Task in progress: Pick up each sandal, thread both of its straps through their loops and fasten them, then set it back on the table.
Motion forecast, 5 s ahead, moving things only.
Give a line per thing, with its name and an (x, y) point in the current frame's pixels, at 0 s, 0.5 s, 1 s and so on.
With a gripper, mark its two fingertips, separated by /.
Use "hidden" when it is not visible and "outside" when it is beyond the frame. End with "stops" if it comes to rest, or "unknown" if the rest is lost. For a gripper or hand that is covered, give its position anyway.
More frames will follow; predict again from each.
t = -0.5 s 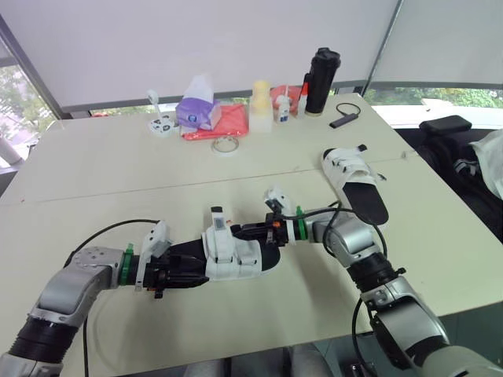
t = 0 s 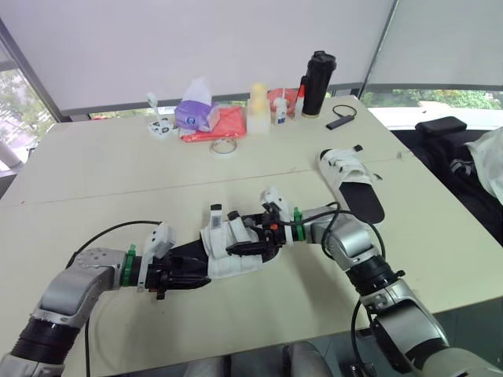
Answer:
right gripper: (226, 249)/(240, 218) (239, 245)/(253, 220) (252, 241)/(266, 222) (260, 244)/(274, 230) (258, 251)/(269, 241) (255, 245)/(260, 239) (250, 241)/(254, 236) (250, 234)/(254, 230) (251, 235)/(255, 230) (251, 243)/(260, 223) (245, 230)/(255, 209)

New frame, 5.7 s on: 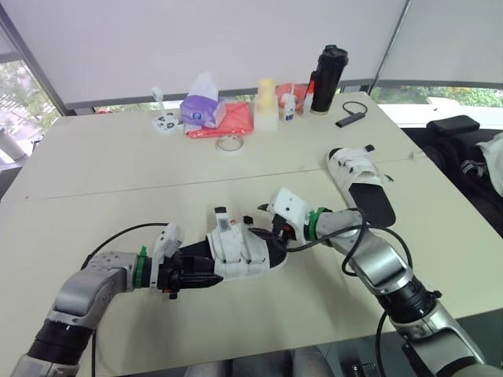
white and black sandal: (223, 254) (224, 254) (225, 253) (228, 250) (234, 241) (212, 207) (190, 184) stops
left gripper: (224, 278)/(218, 263) (229, 268)/(223, 259) (234, 257)/(228, 256) (239, 246)/(233, 250) (244, 231)/(238, 237) (215, 191)/(214, 199) (190, 163)/(199, 170) (195, 153)/(204, 159) (207, 162)/(207, 164) (216, 202)/(206, 192) (222, 225)/(204, 209)
right gripper: (248, 229)/(257, 207) (252, 229)/(262, 206) (257, 229)/(267, 205) (261, 229)/(270, 204) (260, 229)/(270, 205) (258, 223)/(268, 199) (255, 219)/(265, 196) (254, 221)/(263, 197) (266, 224)/(275, 200) (299, 231)/(308, 208) (319, 235)/(327, 213)

